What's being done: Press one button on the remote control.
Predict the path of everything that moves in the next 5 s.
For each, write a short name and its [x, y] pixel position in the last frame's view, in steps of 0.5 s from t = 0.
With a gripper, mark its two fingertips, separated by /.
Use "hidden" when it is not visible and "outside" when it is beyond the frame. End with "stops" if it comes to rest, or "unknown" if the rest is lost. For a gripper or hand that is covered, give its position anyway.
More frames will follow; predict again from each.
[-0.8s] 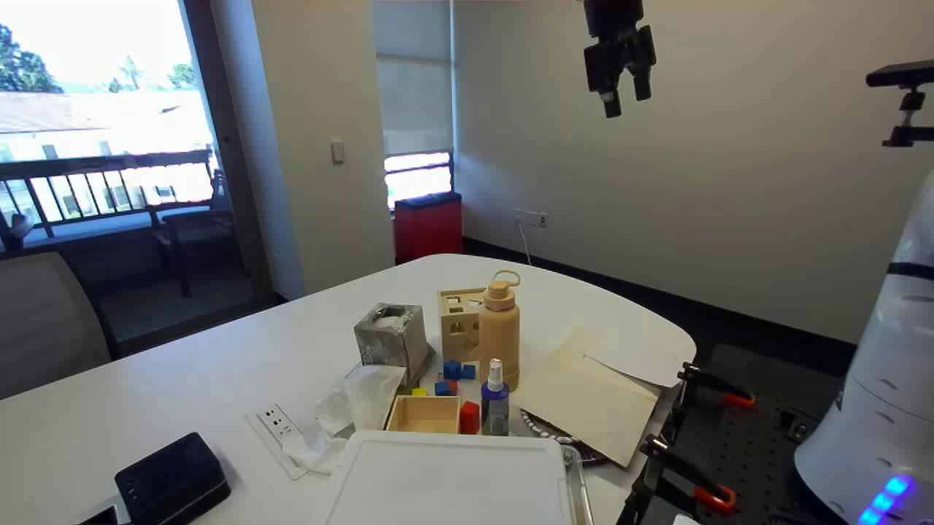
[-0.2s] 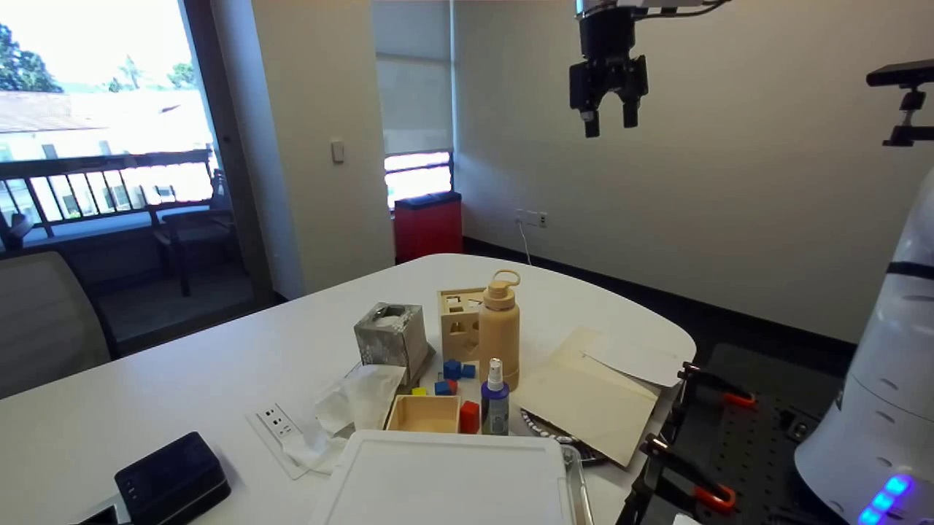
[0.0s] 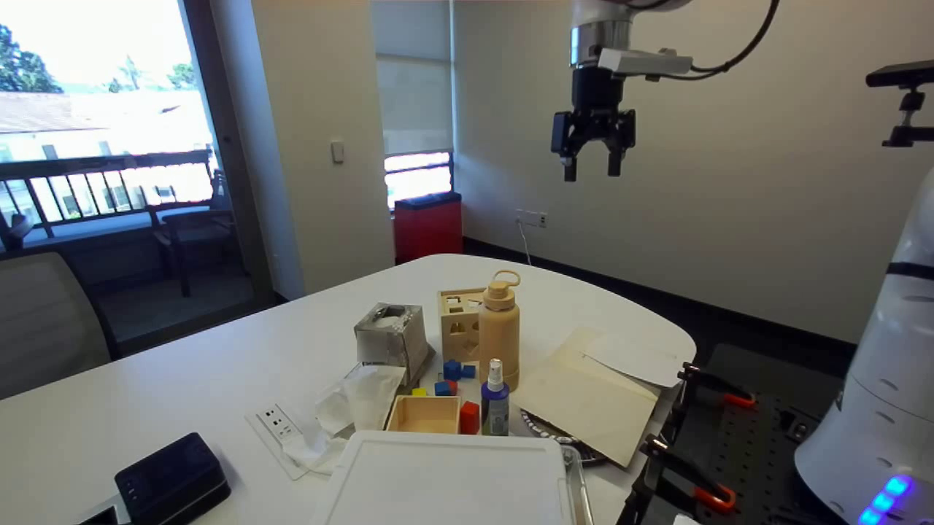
gripper: [610, 175]/[571, 179] [591, 264]/[546, 263] [575, 348]/[530, 349] [564, 400]/[529, 400] [556, 420]/[548, 420] [559, 445]/[559, 445] [555, 457]/[554, 457] [550, 450]/[549, 450] stops

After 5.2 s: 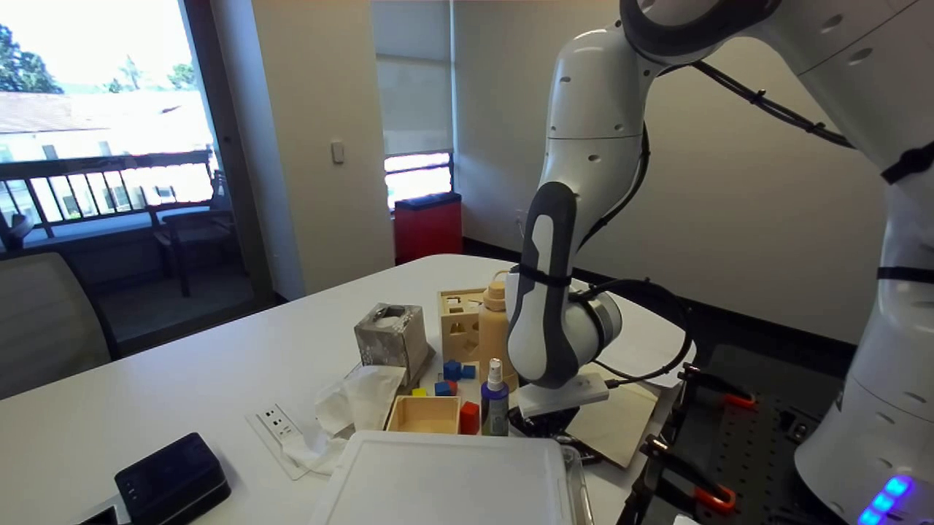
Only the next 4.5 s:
gripper: [547, 448]/[546, 448] [547, 448]/[546, 448] [547, 448]/[546, 448] [547, 448]/[546, 448] [548, 447]/[547, 448] [552, 444]/[551, 444] [538, 418]/[538, 418] [530, 370]/[530, 370] [522, 311]/[522, 312] [514, 253]/[500, 255]

